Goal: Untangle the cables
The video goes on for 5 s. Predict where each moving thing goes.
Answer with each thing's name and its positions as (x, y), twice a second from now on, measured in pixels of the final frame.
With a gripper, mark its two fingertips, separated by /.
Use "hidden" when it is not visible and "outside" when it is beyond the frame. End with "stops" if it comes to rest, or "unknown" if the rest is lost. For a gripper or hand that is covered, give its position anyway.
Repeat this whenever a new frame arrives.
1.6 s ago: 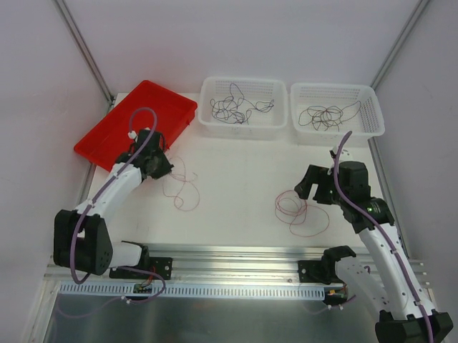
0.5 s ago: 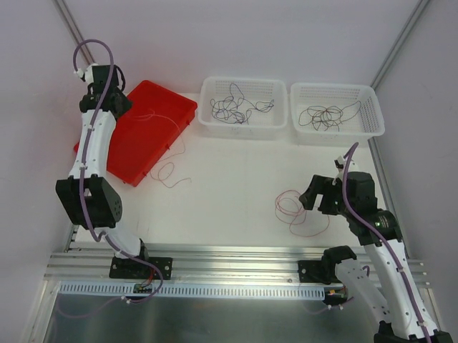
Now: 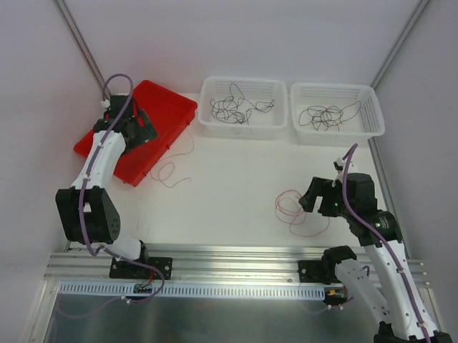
thin red cable: (172, 159) (172, 159) (172, 159) (174, 160) (161, 139) (148, 130) (141, 140) stops
thin red cable: (303, 217) (303, 217) (303, 217) (303, 217) (303, 217) (303, 217) (303, 217) (303, 217) (303, 217) (303, 217) (282, 197)
robot's left gripper: (131, 150)/(153, 138) (156, 176)/(178, 172) (165, 171)/(177, 172) (174, 173)/(175, 173) (167, 113)/(167, 113) (118, 78)/(119, 78) (122, 120)/(133, 116) (136, 146)/(162, 140) (158, 188)/(182, 187) stops
robot's right gripper: (300, 200)/(323, 203) (299, 204)/(322, 206) (299, 205)/(322, 208) (299, 206)/(322, 208) (299, 206)/(321, 208) (299, 205)/(322, 207) (300, 206)/(323, 209) (299, 206)/(320, 211) (300, 208)/(308, 210) (293, 202)/(301, 203) (287, 202)/(287, 202)

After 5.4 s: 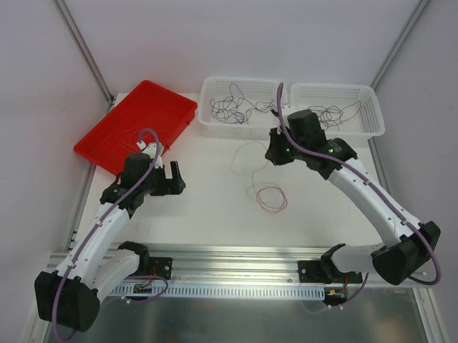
thin red cable: (253, 171) (246, 162) (245, 187) (231, 194) (229, 194) (219, 192) (190, 144) (152, 109) (143, 127) (145, 136) (145, 136)
thin red cable: (271, 198) (260, 192) stops
robot's left gripper: (161, 184)/(184, 184) (164, 185)/(187, 184) (188, 187)/(207, 190) (212, 185)/(228, 193) (227, 193)/(228, 194) (223, 182)/(224, 182) (199, 128)/(200, 128) (148, 79)/(149, 79) (129, 112)/(148, 106) (129, 136)/(154, 128) (142, 179)/(166, 173)
robot's right gripper: (267, 155)/(267, 155) (263, 139)/(263, 139) (247, 172)/(247, 172) (234, 176)/(234, 176) (231, 176)/(231, 176) (234, 179)/(253, 173) (278, 192)/(304, 186) (284, 200)/(310, 195) (289, 200)/(316, 196) (282, 200)/(308, 198) (279, 193)/(293, 191)

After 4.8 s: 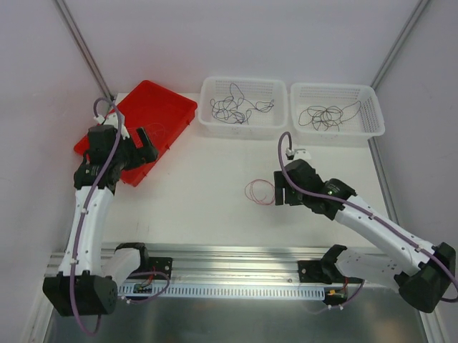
thin red cable: (260, 192) (260, 192) (260, 192) (258, 185) (251, 175) (249, 175) (251, 179) (246, 167) (213, 134) (160, 81) (148, 119)
robot's left gripper: (132, 159)/(157, 150) (149, 192)/(171, 186) (150, 188)/(172, 183) (151, 188)/(173, 183) (161, 187)/(182, 184) (207, 178)/(225, 191) (240, 177)/(249, 190) (240, 169)/(241, 170) (202, 96)/(203, 96) (141, 39)/(142, 39) (131, 86)/(134, 85)
robot's right gripper: (278, 195)/(298, 193) (277, 191)/(286, 189) (271, 190)/(273, 189) (265, 169)/(265, 169) (268, 134)/(268, 134) (262, 147)/(262, 147) (266, 152)/(266, 152) (272, 169)/(290, 163) (295, 188)/(322, 182) (295, 196)/(321, 191) (291, 200)/(316, 194)

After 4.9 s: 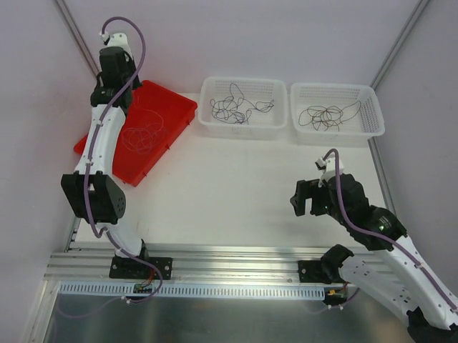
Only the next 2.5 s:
thin red cable: (147, 119) (155, 120) stops
robot's left gripper: (131, 76)/(132, 76) (122, 126)/(147, 120) (106, 142)/(136, 134) (105, 190)/(135, 183) (97, 204)/(128, 198) (99, 203)/(129, 196)
robot's right gripper: (292, 199)/(317, 194) (290, 200)/(316, 195) (312, 199)/(341, 198) (350, 203)/(379, 208) (360, 209)/(387, 214) (357, 209)/(384, 215)

